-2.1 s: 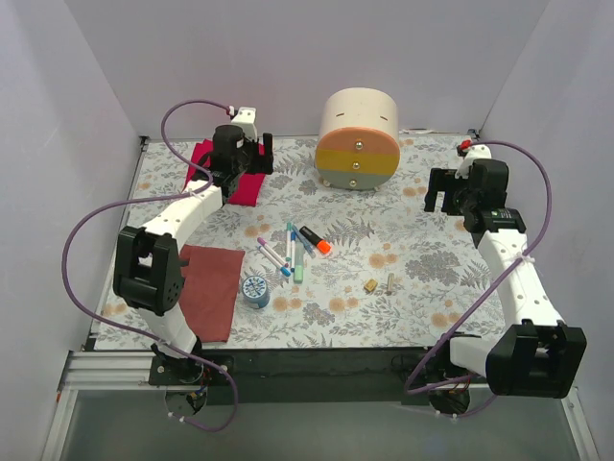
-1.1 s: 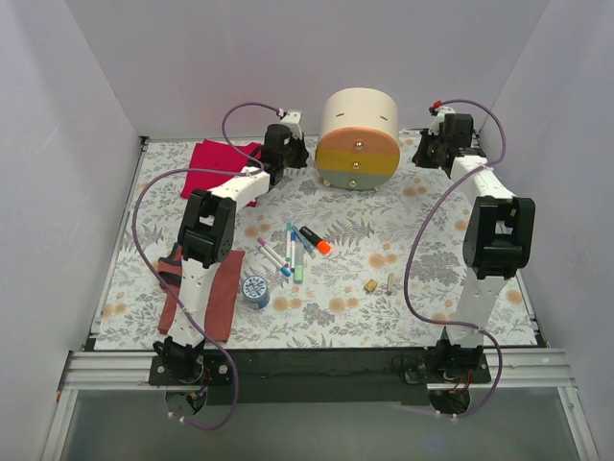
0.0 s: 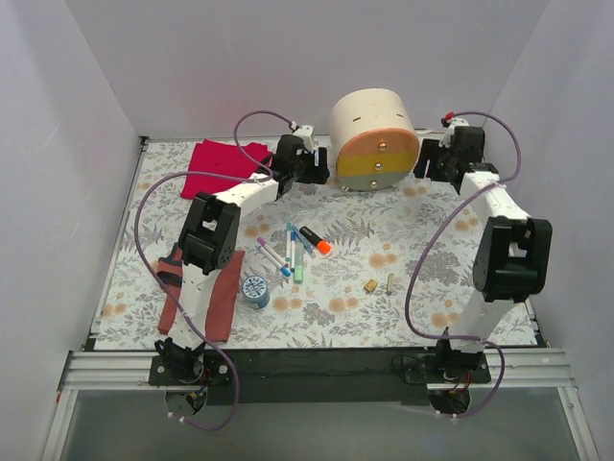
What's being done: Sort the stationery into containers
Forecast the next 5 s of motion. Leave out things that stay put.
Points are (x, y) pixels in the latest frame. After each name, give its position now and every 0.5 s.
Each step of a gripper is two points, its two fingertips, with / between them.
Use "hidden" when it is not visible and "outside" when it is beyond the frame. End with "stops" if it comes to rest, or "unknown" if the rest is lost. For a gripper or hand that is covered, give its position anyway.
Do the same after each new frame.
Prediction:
robot's left gripper: (307, 171)/(328, 173) (253, 191)/(279, 190) (242, 201)/(268, 199) (234, 202)/(260, 201) stops
robot's right gripper: (415, 171)/(435, 172) (376, 212)/(393, 211) (370, 198)/(384, 196) (370, 191)/(380, 189) (370, 185)/(377, 184) (372, 181)/(377, 181) (375, 180)/(378, 180) (369, 177)/(375, 176) (375, 172)/(379, 172) stops

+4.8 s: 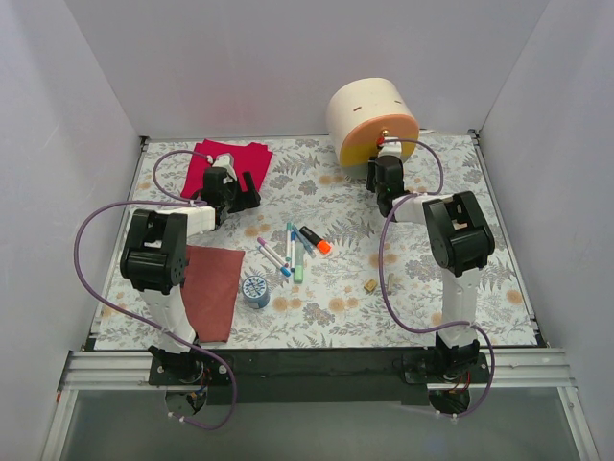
cream round drawer organizer: (372, 129) (372, 129) (371, 128) (371, 127) (371, 127) (371, 126) (371, 126) (370, 123) (364, 116) stops
grey-green drawer: (372, 167) (372, 167) (372, 166) (371, 165) (370, 165) (370, 164) (370, 163) (369, 161) (363, 153) stops
robot's right gripper: (374, 175)/(382, 175) (373, 175)/(380, 175) (374, 174)/(378, 174) (371, 169)/(379, 169) (372, 165)/(378, 165) (370, 164)/(377, 164) (368, 165)/(378, 165) (370, 169)/(377, 169) (372, 180)/(372, 180) (364, 179)/(379, 178) (358, 151)/(371, 150)

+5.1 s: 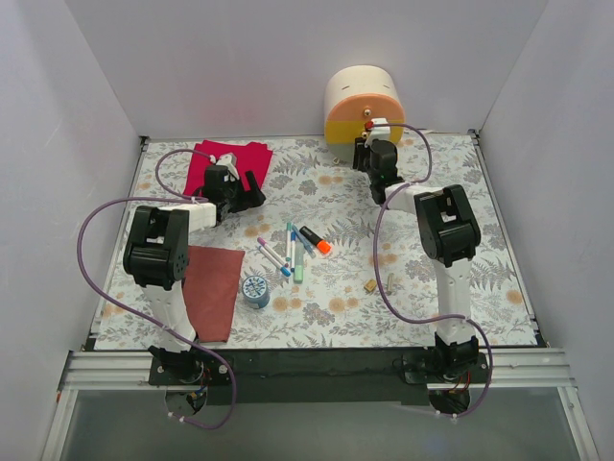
grey-green drawer: (363, 152) (363, 153) (363, 158) (364, 161) (365, 164) stops
robot's left gripper: (241, 203)/(264, 197) (239, 202)/(262, 195) (240, 201)/(262, 195) (242, 203)/(264, 197) (246, 209)/(269, 204) (248, 202)/(271, 198) (284, 122)/(285, 121) (299, 134)/(301, 134) (318, 128)/(319, 128) (324, 133)/(326, 133) (322, 118)/(323, 119)
robot's right gripper: (358, 151)/(370, 150) (361, 153)/(367, 152) (362, 157)/(369, 156) (364, 170)/(371, 169) (365, 176)/(372, 176) (355, 180)/(374, 177) (415, 116)/(415, 116) (427, 117)/(427, 117) (418, 104)/(418, 104) (405, 113)/(405, 113) (401, 96)/(401, 96)

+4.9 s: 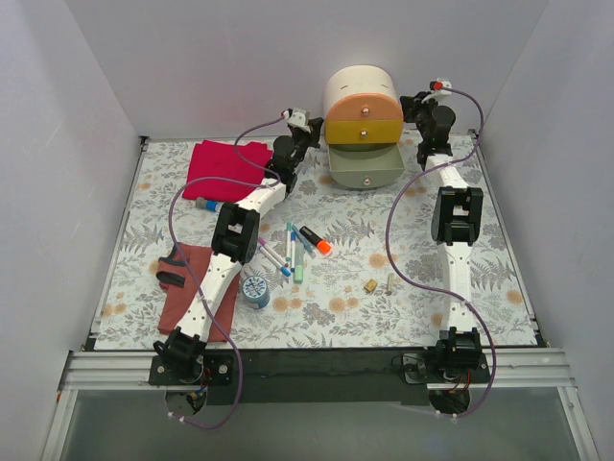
cream round drawer organizer: (363, 115) (361, 115) (358, 115) (360, 115) (361, 115) (360, 115) (360, 115) (358, 115) (356, 115) (351, 116) (347, 115)
grey-green drawer: (366, 166) (363, 166) (361, 166) (362, 166) (362, 166) (361, 166) (361, 166) (360, 166) (357, 166) (353, 167) (350, 166)
robot's left gripper: (322, 119)/(324, 120) (321, 121)/(323, 122) (320, 129)/(321, 129) (320, 120)/(322, 120) (321, 113)/(323, 113) (319, 123)/(321, 124) (323, 138)/(325, 139) (323, 137)/(324, 138) (321, 136)/(323, 137) (319, 143)/(320, 144) (318, 143)/(320, 143)
robot's right gripper: (401, 97)/(401, 97) (397, 99)/(397, 99) (390, 90)/(390, 90) (378, 78)/(378, 78) (399, 101)/(399, 101) (395, 114)/(395, 114) (392, 120)/(392, 120) (390, 121)/(390, 121) (388, 121)/(388, 121) (379, 120)/(379, 120) (378, 124)/(378, 124)

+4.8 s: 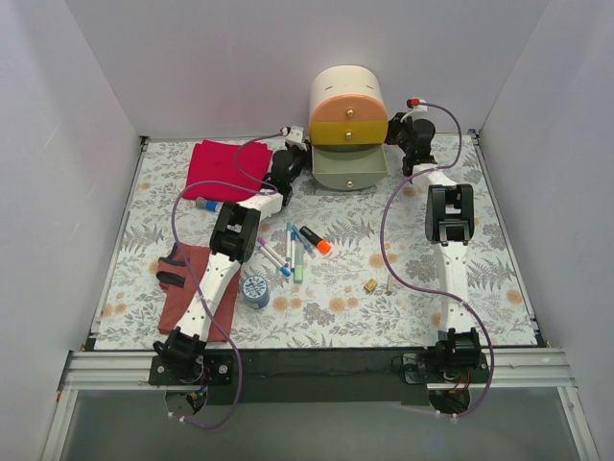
cream round drawer organizer: (348, 116) (345, 113) (342, 113) (334, 117) (325, 122) (319, 123) (314, 123) (317, 124) (323, 125) (330, 122) (337, 118)
grey-green drawer: (349, 167) (350, 163) (352, 161) (351, 148) (349, 133) (345, 126) (340, 126) (345, 131) (353, 134) (366, 128) (379, 120)
robot's left gripper: (318, 143)/(320, 144) (315, 137)/(317, 138) (313, 139)/(315, 140) (311, 152)/(313, 153) (326, 162)/(328, 163) (335, 159)/(336, 160) (327, 166)/(329, 167) (318, 169)/(320, 171) (313, 162)/(315, 163) (316, 159)/(317, 160) (315, 151)/(317, 152)
robot's right gripper: (378, 124)/(378, 124) (378, 119)/(378, 119) (377, 112)/(377, 112) (377, 122)/(377, 122) (341, 159)/(341, 159) (336, 157)/(336, 157) (373, 162)/(376, 160) (363, 63)/(377, 46) (309, 100)/(319, 81) (345, 95)/(358, 79) (361, 106)/(374, 91)

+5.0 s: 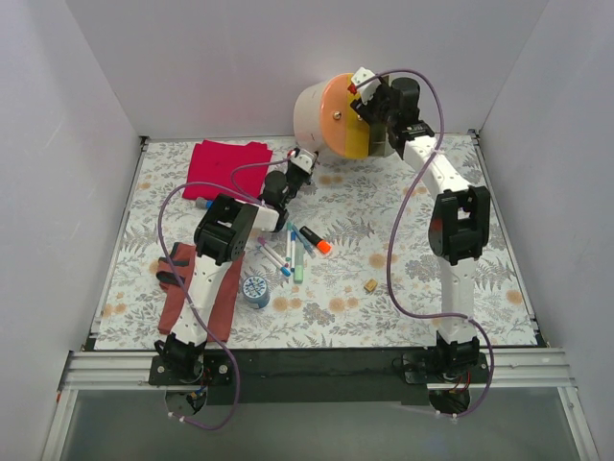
cream round drawer organizer: (337, 118) (345, 127) (352, 135) (353, 134) (355, 134) (348, 133) (345, 136) (341, 148) (338, 153) stops
grey-green drawer: (379, 120) (386, 126) (392, 131) (395, 130) (397, 130) (392, 132) (390, 134) (386, 150) (384, 157) stops
robot's left gripper: (315, 151)/(317, 152) (313, 145)/(314, 146) (300, 119)/(302, 119) (291, 131)/(310, 136) (303, 136)/(305, 136) (309, 148)/(310, 149) (310, 158)/(312, 159) (315, 131)/(317, 132) (349, 135)/(353, 140) (289, 110)/(315, 121) (273, 149)/(293, 155)
robot's right gripper: (361, 106)/(374, 91) (376, 115)/(391, 101) (392, 140)/(408, 129) (413, 151)/(431, 144) (392, 163)/(401, 159) (375, 158)/(383, 155) (368, 166)/(375, 163) (375, 159)/(383, 156) (358, 160)/(368, 153) (383, 151)/(407, 139) (375, 165)/(390, 158)

